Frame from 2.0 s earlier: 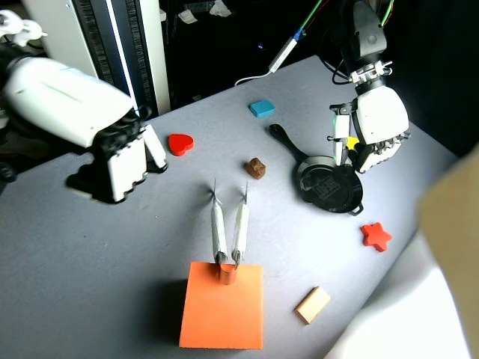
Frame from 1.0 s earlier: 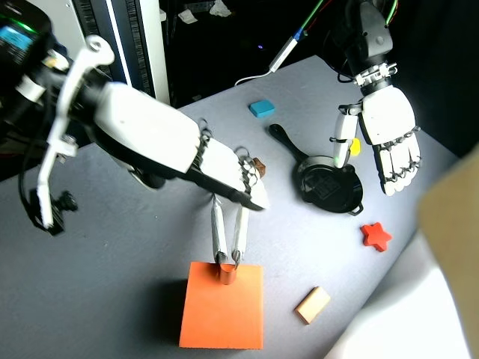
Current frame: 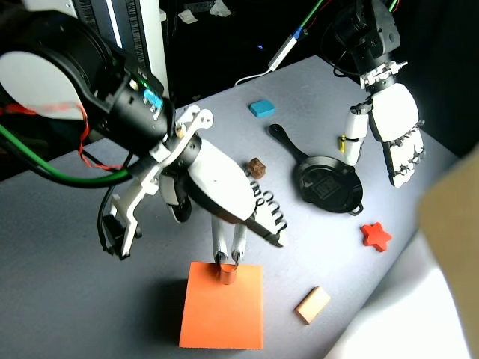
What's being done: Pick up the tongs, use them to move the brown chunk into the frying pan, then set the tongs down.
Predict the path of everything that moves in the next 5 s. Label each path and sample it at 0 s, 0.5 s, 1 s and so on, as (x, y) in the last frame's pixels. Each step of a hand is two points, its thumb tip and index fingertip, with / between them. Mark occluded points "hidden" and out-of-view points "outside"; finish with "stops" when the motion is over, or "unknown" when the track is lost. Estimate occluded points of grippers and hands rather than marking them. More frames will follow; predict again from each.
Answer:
metal tongs: (229, 231) (229, 231) (229, 231) (229, 231) (228, 231) (223, 230) (229, 219) (223, 198) (217, 178) (217, 174) (223, 171)
orange box: (223, 305) (223, 305) (223, 305) (223, 305) (222, 306) (209, 313) (206, 316) stops
left robot hand: (183, 218)/(271, 212) (191, 230)/(274, 226) (194, 230)/(274, 230) (195, 236)/(275, 235) (199, 239)/(266, 239) (204, 239)/(253, 240) (211, 232)/(252, 235) (208, 211)/(248, 216) (200, 185)/(236, 196) (199, 180)/(231, 194) (206, 176)/(237, 191)
right robot hand: (351, 165)/(397, 186) (351, 165)/(397, 188) (355, 163)/(401, 185) (359, 159)/(408, 180) (350, 160)/(396, 183) (350, 159)/(394, 183) (348, 160)/(391, 182) (345, 161)/(388, 184) (346, 162)/(390, 185) stops

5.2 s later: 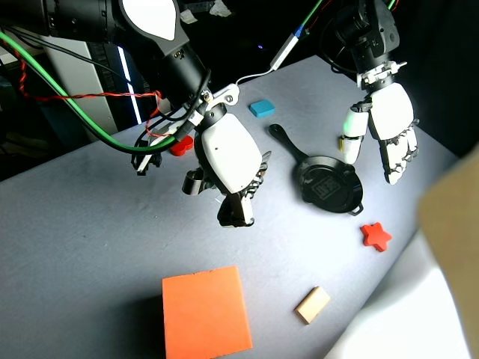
metal tongs: (225, 170) (230, 174) (232, 172) (227, 174) (222, 177) (223, 178) (224, 178) (226, 179) (228, 180) (229, 181) (236, 178)
left robot hand: (209, 175)/(239, 189) (213, 179)/(245, 194) (216, 177)/(247, 191) (211, 180)/(242, 194) (206, 183)/(237, 198) (206, 184)/(239, 199) (207, 184)/(241, 200) (210, 185)/(242, 200) (212, 186)/(242, 200) (215, 186)/(235, 199) (222, 183)/(239, 196)
right robot hand: (350, 163)/(392, 184) (349, 163)/(391, 185) (347, 163)/(388, 184) (345, 163)/(387, 184) (344, 162)/(386, 185) (343, 162)/(385, 185) (342, 162)/(384, 185) stops

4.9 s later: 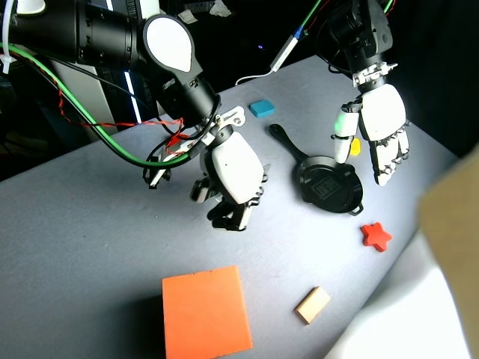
metal tongs: (231, 179) (258, 174) (293, 181) (306, 192) (305, 194) (308, 191) (277, 175) (253, 180) (247, 188) (247, 203) (245, 211)
left robot hand: (217, 184)/(234, 197) (244, 179)/(261, 193) (278, 185)/(296, 201) (293, 197)/(308, 211) (292, 198)/(312, 212) (293, 196)/(328, 213) (261, 179)/(304, 201) (238, 183)/(277, 205) (230, 188)/(271, 209) (220, 188)/(279, 209) (203, 180)/(257, 197)
right robot hand: (340, 162)/(381, 185) (340, 162)/(381, 185) (344, 163)/(386, 185) (355, 164)/(396, 184) (364, 164)/(404, 182) (371, 164)/(412, 181) (357, 165)/(399, 184) (342, 163)/(384, 186) (333, 161)/(374, 186) (334, 161)/(376, 185) (335, 160)/(373, 181)

